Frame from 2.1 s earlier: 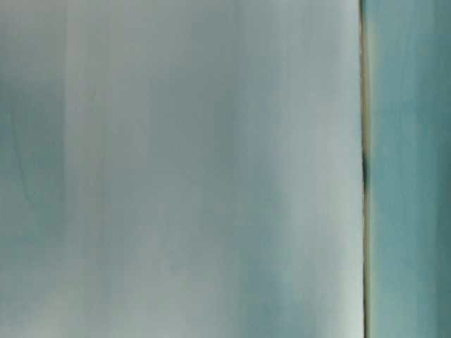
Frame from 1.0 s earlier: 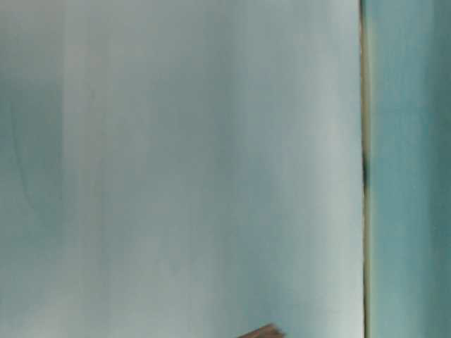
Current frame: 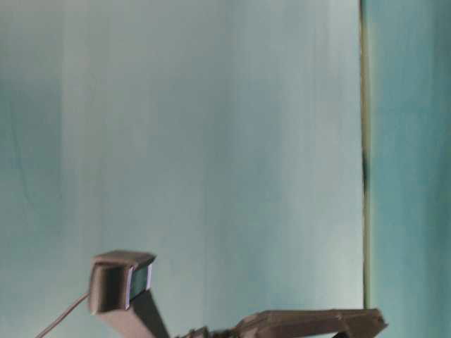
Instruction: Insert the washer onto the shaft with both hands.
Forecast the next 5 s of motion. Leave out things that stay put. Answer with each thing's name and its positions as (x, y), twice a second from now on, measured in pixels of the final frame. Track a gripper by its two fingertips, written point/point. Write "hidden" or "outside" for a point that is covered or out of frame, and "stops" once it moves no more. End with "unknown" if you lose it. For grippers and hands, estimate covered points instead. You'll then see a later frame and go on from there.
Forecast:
left gripper: (385, 324)/(380, 314) (409, 320)/(404, 311) (421, 322)/(416, 311) (450, 328)/(423, 304) outside outside outside outside outside outside outside

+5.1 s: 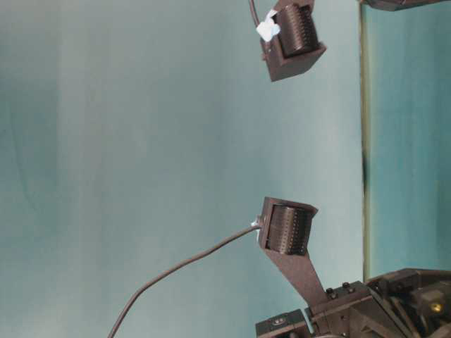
threaded steel shaft: hidden hidden hidden hidden hidden hidden hidden (432, 86) (429, 93) (444, 98) (442, 104)
thick silver washer: hidden hidden hidden hidden hidden hidden hidden (394, 208) (384, 189) (391, 181) (397, 174)
left gripper: outside outside outside outside outside outside outside (401, 201)/(389, 198) (390, 180)/(378, 177) (398, 171)/(385, 168) (403, 164)/(391, 161)

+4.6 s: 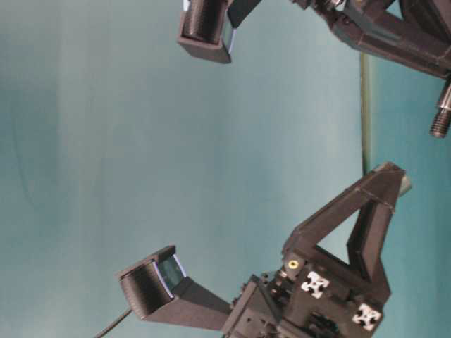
threaded steel shaft: (448, 99) (440, 106) (433, 113) (429, 116) (426, 117) (425, 117) (427, 117) hidden hidden hidden hidden
thick silver washer: (393, 180) (398, 173) (402, 167) (403, 163) (408, 149) (413, 137) (421, 129) (429, 118) (433, 112) stops
left gripper: (400, 170)/(387, 166) (404, 162)/(392, 160) (407, 156)/(396, 154) (408, 152)/(397, 150) (411, 136)/(402, 135) (416, 124)/(408, 123) (424, 117)/(416, 115) (431, 105)/(423, 104) (437, 99)/(429, 98) (438, 115)/(425, 115) (435, 146)/(415, 146)
right gripper: outside outside (450, 85)/(445, 89) (450, 92)/(443, 93) (449, 96)/(441, 95) (448, 98)/(440, 96) stops

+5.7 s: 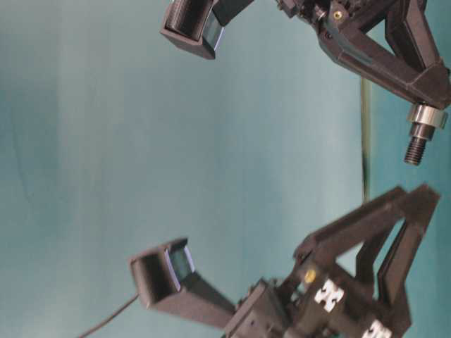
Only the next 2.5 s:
left gripper: (431, 189)/(402, 190) (430, 205)/(401, 203) (429, 221)/(400, 217) (430, 225)/(401, 220) stops

